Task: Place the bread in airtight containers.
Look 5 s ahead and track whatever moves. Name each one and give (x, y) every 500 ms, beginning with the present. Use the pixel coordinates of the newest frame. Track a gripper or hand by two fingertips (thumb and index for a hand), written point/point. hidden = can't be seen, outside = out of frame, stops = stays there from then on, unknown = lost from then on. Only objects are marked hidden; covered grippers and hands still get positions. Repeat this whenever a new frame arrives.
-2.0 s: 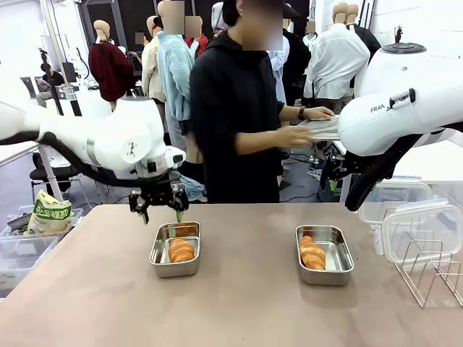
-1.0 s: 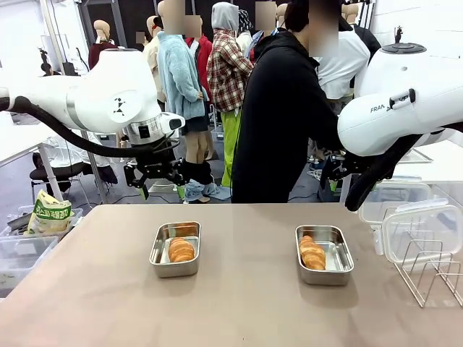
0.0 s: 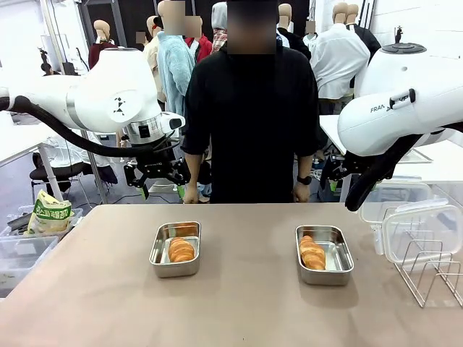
hand on the left: (197, 201)/(192, 207) (210, 202)/(206, 209) (205, 202)/(201, 210) (201, 202)/(197, 210) stops
hand on the right: (294, 200)/(299, 207) (292, 200)/(296, 208) (289, 201)/(293, 208) (284, 201)/(288, 208) stops
robot's right gripper: (369, 189)/(334, 188) (369, 189)/(334, 188) (369, 189)/(334, 188) (372, 188)/(336, 187) (395, 171)/(359, 177) (396, 187)/(372, 192) (398, 190)/(378, 200) (395, 192)/(381, 203) (409, 196)/(420, 209) (407, 175)/(422, 196) (414, 199)/(432, 215)

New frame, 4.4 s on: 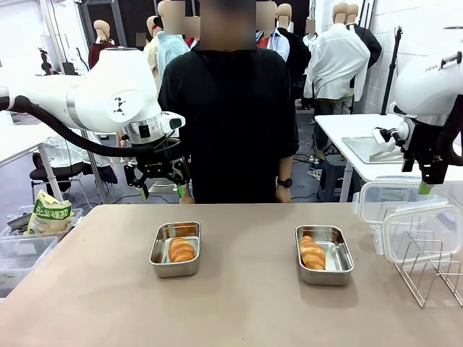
clear plastic lid: (422, 232) (422, 232) (422, 232) (422, 232) (423, 233) (424, 231) (427, 228) (424, 218) (401, 184) (379, 150) (371, 141)
robot's right gripper: (408, 173)/(422, 193) (412, 199)/(429, 216) (409, 203)/(427, 218) (405, 214)/(424, 229) (413, 225)/(427, 237) (420, 232)/(424, 235) (422, 232)/(424, 233) (433, 207)/(434, 209) (424, 160)/(424, 161) (383, 141)/(384, 142) (373, 137)/(375, 138)

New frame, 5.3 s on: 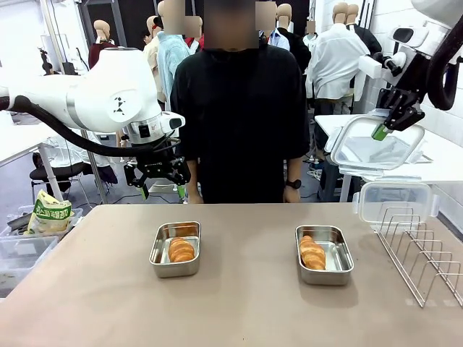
clear plastic lid: (378, 144) (345, 130) (316, 129) (293, 129) stops
hand on the left: (203, 202)/(198, 210) (203, 202)/(198, 210) (203, 202)/(198, 210) (203, 202)/(198, 210) (223, 185)/(225, 193) (261, 140)/(268, 145) (269, 129)/(277, 134) (270, 129)/(277, 134) (270, 130)/(277, 134) stops
hand on the right: (284, 202)/(289, 208) (284, 202)/(289, 208) (284, 202)/(289, 208) (284, 202)/(289, 208) (291, 169)/(296, 180) (309, 130)/(303, 143) (313, 123)/(305, 135) stops
robot's right gripper: (376, 138)/(377, 140) (348, 123)/(350, 125) (298, 124)/(300, 125) (295, 122)/(297, 124) (295, 122)/(297, 124) (295, 122)/(297, 124) (295, 122)/(297, 124) (295, 122)/(297, 124) (292, 121)/(298, 126) (288, 114)/(305, 129) (287, 113)/(310, 131)

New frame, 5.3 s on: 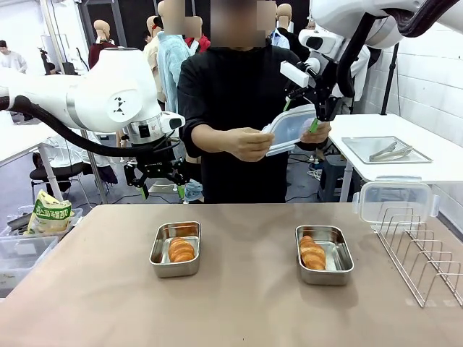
clear plastic lid: (292, 129) (304, 175) (316, 221) (323, 240) (326, 246) stops
hand on the left: (265, 132)/(274, 136) (282, 177)/(284, 187) (298, 223)/(294, 238) (305, 239)/(298, 258) (307, 245)/(298, 264) (306, 247)/(297, 264) (303, 240)/(295, 253) (313, 241)/(312, 256) (333, 251)/(340, 273) (335, 256)/(340, 275) (327, 240)/(328, 256)
hand on the right: (310, 123)/(301, 136) (323, 168)/(325, 179) (335, 213)/(348, 221) (340, 231)/(357, 240) (341, 237)/(358, 246) (340, 239)/(356, 248) (340, 238)/(353, 244) (330, 231)/(340, 239) (312, 221)/(321, 233) (312, 223)/(321, 234) (309, 216)/(318, 227)
robot's right gripper: (287, 113)/(310, 130) (288, 112)/(310, 130) (292, 107)/(314, 125) (365, 89)/(390, 106) (374, 135)/(397, 150) (393, 142)/(413, 155) (398, 150)/(418, 162) stops

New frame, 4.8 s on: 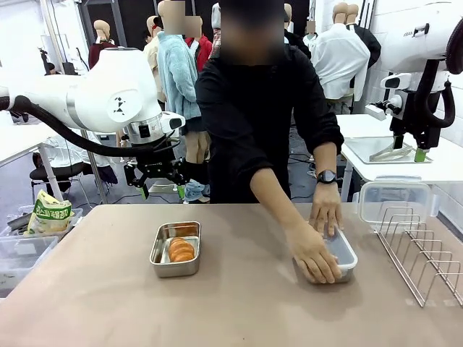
hand on the left: (336, 260)/(340, 277) (313, 212)/(310, 225) (203, 202)/(195, 204) (202, 202)/(196, 206) (201, 202)/(196, 208) stops
hand on the right: (312, 224)/(320, 234) (305, 205)/(314, 215) (310, 200)/(314, 205) (301, 201)/(305, 207) (292, 202)/(296, 209) (288, 202)/(293, 210) stops
robot's right gripper: (398, 150)/(417, 162) (398, 150)/(417, 162) (398, 150)/(417, 162) (398, 150)/(417, 162) (398, 150)/(417, 162) (386, 163)/(403, 175) (384, 169)/(399, 181) (382, 180)/(397, 191) (387, 186)/(400, 196) (390, 194)/(397, 199) (393, 196)/(394, 197)

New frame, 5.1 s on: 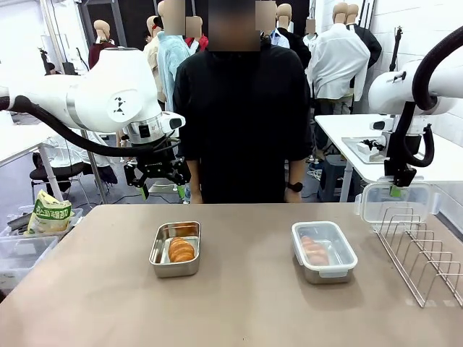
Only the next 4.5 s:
clear plastic lid: (397, 203) (397, 200) (404, 170) (383, 137) (336, 102) (294, 77) stops
hand on the left: (202, 202)/(198, 210) (202, 202)/(198, 210) (202, 202)/(198, 210) (202, 202)/(198, 210) (202, 202)/(198, 210) (203, 202)/(198, 210) (202, 202)/(198, 210) (209, 184)/(207, 192) (247, 105)/(251, 115) (276, 79)/(280, 90)
hand on the right: (285, 202)/(290, 210) (285, 202)/(290, 210) (284, 202)/(290, 209) (284, 202)/(289, 209) (285, 202)/(289, 209) (285, 202)/(289, 209) (285, 201)/(289, 208) (288, 177)/(296, 182) (303, 81)/(322, 82) (304, 75)/(318, 73)
robot's right gripper: (393, 196)/(394, 197) (394, 193)/(395, 194) (403, 164)/(405, 165) (390, 134)/(392, 135) (334, 89)/(336, 91) (301, 71)/(303, 74) stops

